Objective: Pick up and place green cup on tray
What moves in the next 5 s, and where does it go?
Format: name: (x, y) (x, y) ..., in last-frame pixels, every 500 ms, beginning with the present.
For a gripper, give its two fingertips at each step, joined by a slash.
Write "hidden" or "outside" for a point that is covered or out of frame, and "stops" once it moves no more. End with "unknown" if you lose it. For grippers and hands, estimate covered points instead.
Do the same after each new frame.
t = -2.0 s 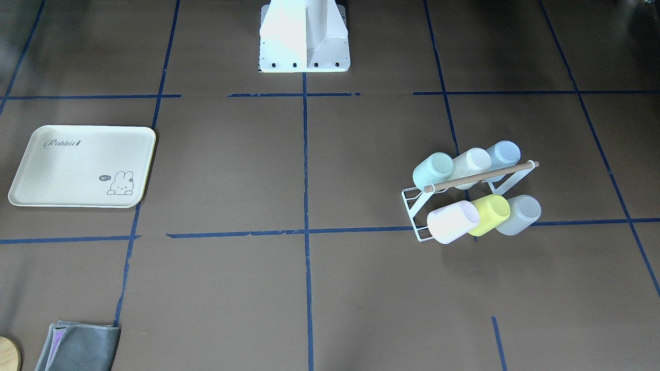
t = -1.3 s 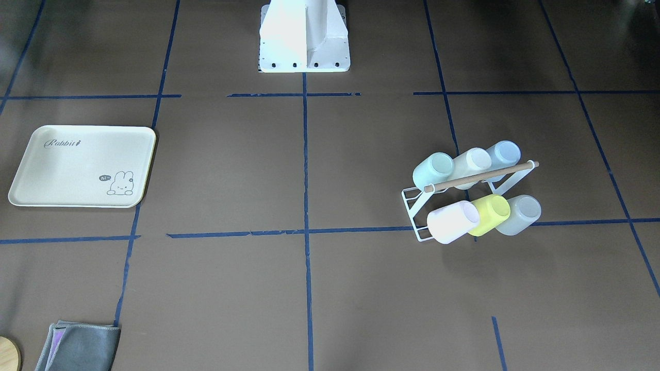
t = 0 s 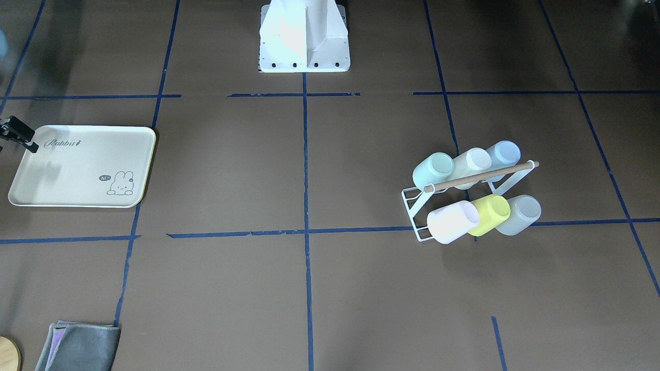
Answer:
white rabbit tray: (84, 166) (84, 166) (86, 165) (92, 163) (114, 163) (144, 164) (179, 164) (247, 159) (289, 158) (302, 157) (303, 157)
robot's right gripper: (37, 151)/(4, 152) (40, 159)/(14, 160) (37, 162)/(20, 162) (41, 160)/(33, 161) (43, 157)/(42, 157) (63, 160)/(62, 160) (113, 165)/(111, 166) (201, 153)/(199, 153) (237, 151)/(235, 151) (247, 147)/(246, 148) (246, 149)/(244, 150)

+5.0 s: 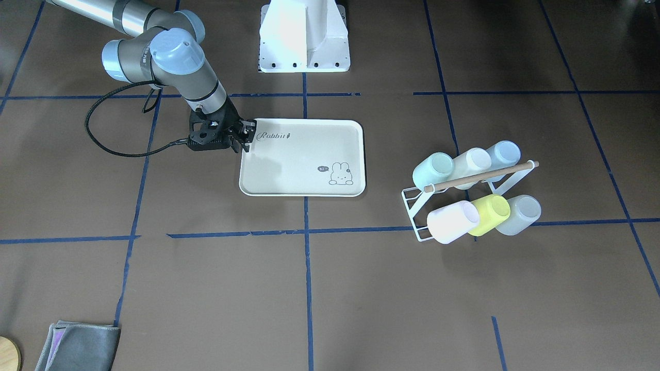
robot's left gripper: outside outside outside outside outside outside outside outside (651, 184)/(603, 154) (585, 184)/(549, 150) (509, 159)/(497, 132)
robot's right gripper: (246, 149)/(243, 150) (250, 152)/(221, 153) (200, 169)/(161, 171) (90, 175)/(40, 182) outside outside outside stops

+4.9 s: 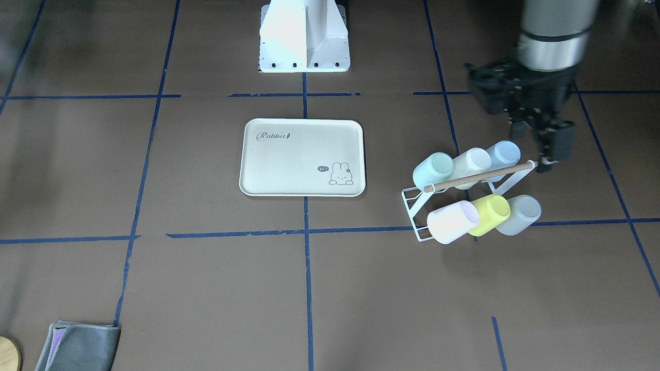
mint green cup: (433, 171) (433, 171) (433, 171) (433, 171) (433, 171) (435, 171) (436, 171) (437, 172) (437, 172) (442, 164) (449, 152)
robot's left gripper: (523, 165)/(505, 136) (480, 151)/(483, 124) (456, 156)/(472, 129) (445, 163)/(464, 136) (437, 173)/(456, 146) (431, 184)/(450, 158) (428, 193)/(447, 168) (426, 195)/(444, 170) (427, 194)/(442, 174) (428, 192)/(442, 176) (436, 183)/(450, 167)

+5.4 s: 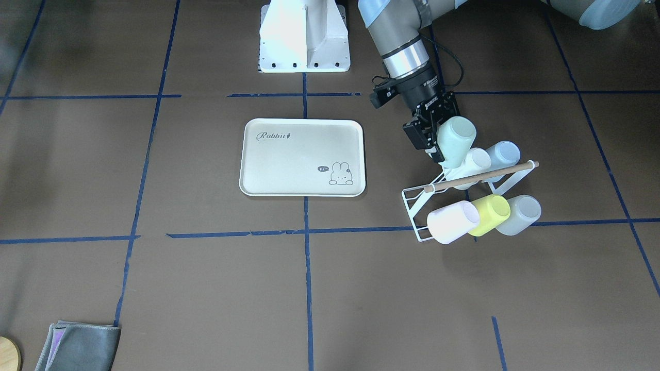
mint green cup: (455, 141) (451, 126) (439, 112) (408, 106) (365, 110) (338, 125) (325, 150) (315, 152) (308, 151) stops
robot's left gripper: (441, 166)/(456, 150) (452, 147)/(463, 133) (437, 133)/(430, 122) (400, 117)/(378, 106) (360, 124)/(334, 109) (341, 164)/(319, 144) (330, 169)/(309, 149) (312, 167)/(292, 147) stops

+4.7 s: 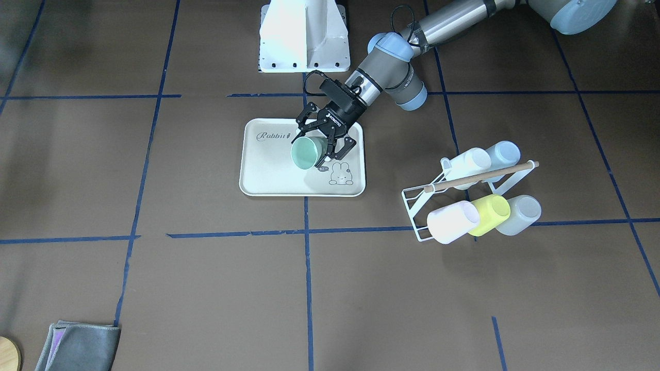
robot's left gripper: (314, 167)/(293, 147) (314, 167)/(293, 147) (314, 167)/(292, 146) (316, 166)/(291, 142) (315, 162)/(290, 136) (331, 161)/(305, 134) (372, 150)/(343, 123) (425, 147)/(397, 123) (472, 162)/(441, 137) (610, 195)/(559, 165) outside

